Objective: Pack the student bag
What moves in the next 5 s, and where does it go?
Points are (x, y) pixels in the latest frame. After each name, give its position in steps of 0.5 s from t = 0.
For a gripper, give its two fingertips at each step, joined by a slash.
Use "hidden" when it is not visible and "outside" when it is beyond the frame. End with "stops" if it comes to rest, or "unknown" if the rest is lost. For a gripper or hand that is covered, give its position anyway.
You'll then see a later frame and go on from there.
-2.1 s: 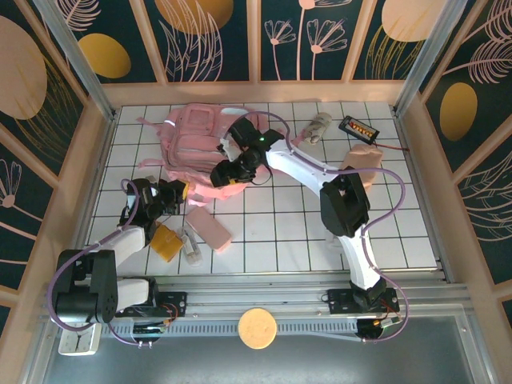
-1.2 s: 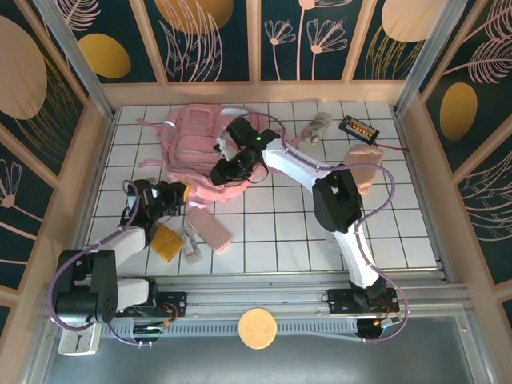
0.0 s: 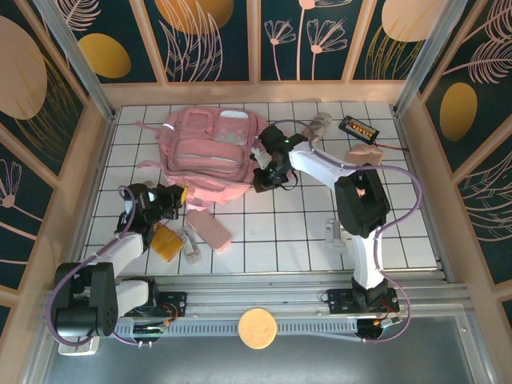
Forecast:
pink backpack: (212, 154) (234, 150) (230, 154) (219, 159) (213, 161) (216, 160) (217, 159) (217, 160) (216, 160) (214, 160) (210, 162)
mustard yellow wallet: (165, 242) (165, 242) (165, 242) (160, 248) (156, 253) stops
clear plastic stationery case: (190, 246) (190, 246) (190, 246) (189, 252) (188, 257) stops
robot's left gripper: (184, 189)/(184, 189) (180, 193)/(180, 193) (184, 183)/(188, 161) (225, 207)/(228, 183) (231, 210)/(232, 197) (231, 204)/(231, 204) (230, 207)/(230, 206) (231, 206)/(231, 205) (228, 209)/(228, 208) (227, 209)/(227, 208) (221, 210)/(221, 210)
robot's right gripper: (258, 191)/(260, 190) (298, 153)/(299, 153) (282, 143)/(283, 143) (259, 165)/(259, 165) (258, 168)/(259, 168) (271, 163)/(271, 163) (290, 133)/(290, 133) (272, 168)/(283, 163) (268, 172)/(274, 162) (264, 166)/(264, 166) (269, 156)/(269, 156)

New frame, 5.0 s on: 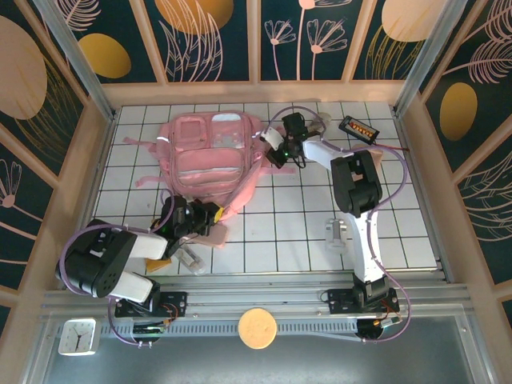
robot's left gripper: (221, 210)/(221, 210) (221, 211)/(221, 210) (215, 201)/(229, 182) (199, 172)/(226, 179) (205, 174)/(222, 191) (212, 169)/(228, 185) (215, 165)/(228, 181) (223, 172)/(225, 174) (216, 168)/(216, 168) (214, 174)/(214, 175) (213, 173)/(214, 174)
robot's right gripper: (269, 156)/(269, 156) (273, 165)/(283, 153) (268, 130)/(286, 124) (267, 119)/(286, 120) (271, 117)/(291, 118) (271, 123)/(290, 125) (269, 127)/(288, 129) (268, 129)/(288, 132) (263, 150)/(278, 134) (243, 168)/(249, 149) (239, 163)/(243, 147)

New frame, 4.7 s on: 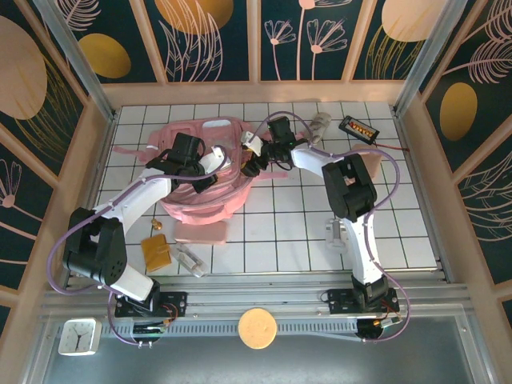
robot's right gripper: (239, 168)/(244, 151) (238, 161)/(242, 148) (241, 151)/(241, 150) (250, 152)/(250, 152) (241, 152)/(248, 136) (239, 160)/(242, 145) (238, 160)/(240, 153) (239, 160)/(239, 158) (242, 162)/(242, 162) (239, 160)/(243, 148) (237, 164)/(239, 154)

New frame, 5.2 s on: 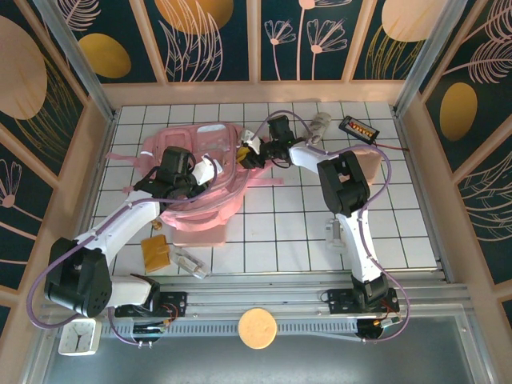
pink backpack: (196, 174) (196, 174) (205, 169) (216, 164) (231, 162) stops
robot's left gripper: (205, 177)/(205, 177) (204, 177)/(204, 177) (216, 170)/(217, 170) (235, 161)/(235, 162) (200, 136)/(217, 137) (201, 184)/(207, 181) (208, 179)/(210, 177) (205, 178)/(213, 173) (205, 184)/(215, 180) (204, 185)/(215, 181) (203, 188)/(214, 184)
robot's right gripper: (237, 162)/(237, 156) (240, 159)/(240, 159) (247, 172)/(247, 172) (249, 182)/(249, 182) (270, 170)/(270, 170) (267, 173)/(267, 173) (259, 187)/(259, 187) (245, 190)/(252, 194) (266, 176)/(275, 181) (268, 169)/(277, 175) (268, 173)/(279, 178)

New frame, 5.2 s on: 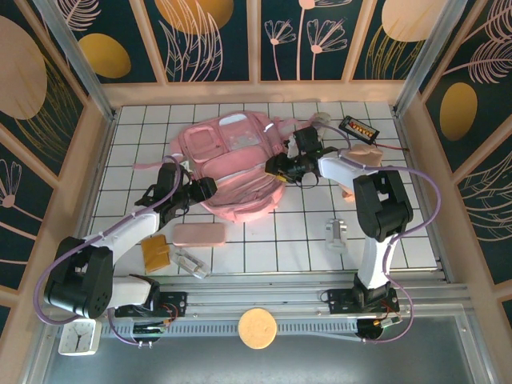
pink backpack: (231, 164) (222, 162) (214, 159) (207, 158) (204, 157) (204, 156) (203, 155) (202, 154) (200, 152) stops
robot's left gripper: (203, 189)/(214, 184) (201, 192)/(213, 188) (202, 194)/(214, 191) (209, 189)/(221, 188) (213, 185)/(219, 185) (218, 181)/(218, 181) (216, 179)/(217, 178) (217, 183)/(217, 183) (213, 183)/(213, 183) (209, 186)/(209, 186) (210, 195)/(211, 195)
robot's right gripper: (265, 172)/(275, 176) (257, 166)/(263, 169) (245, 154)/(245, 154) (234, 154)/(234, 154) (228, 151)/(228, 151) (227, 155)/(236, 164) (234, 158)/(243, 167) (230, 155)/(238, 163) (232, 161)/(240, 170) (229, 158)/(235, 165) (224, 151)/(231, 159)

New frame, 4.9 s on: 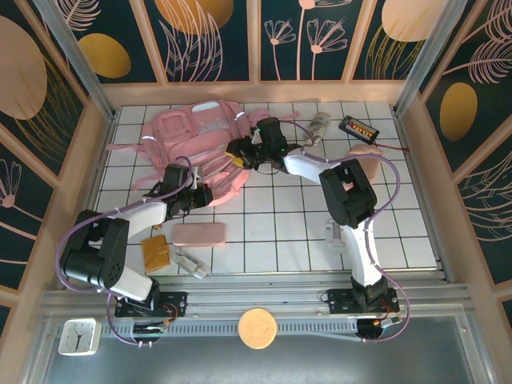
pink backpack: (198, 151) (195, 149) (192, 150) (191, 152) (189, 154) (189, 155) (189, 155) (189, 155) (195, 155) (211, 154) (213, 155)
robot's left gripper: (210, 195)/(211, 195) (206, 194)/(208, 194) (185, 181)/(205, 171) (185, 183)/(200, 171) (187, 176)/(201, 167) (185, 164)/(200, 158) (190, 166)/(198, 164) (194, 166)/(194, 166) (183, 175)/(183, 174) (181, 180)/(181, 180) (177, 192)/(197, 180)
robot's right gripper: (226, 152)/(232, 159) (223, 148)/(223, 149) (210, 142)/(210, 142) (201, 141)/(201, 141) (197, 140)/(197, 140) (197, 138)/(197, 139) (197, 138)/(197, 138) (196, 138)/(197, 138) (204, 144)/(204, 144) (219, 144)/(219, 144) (229, 133)/(230, 133)

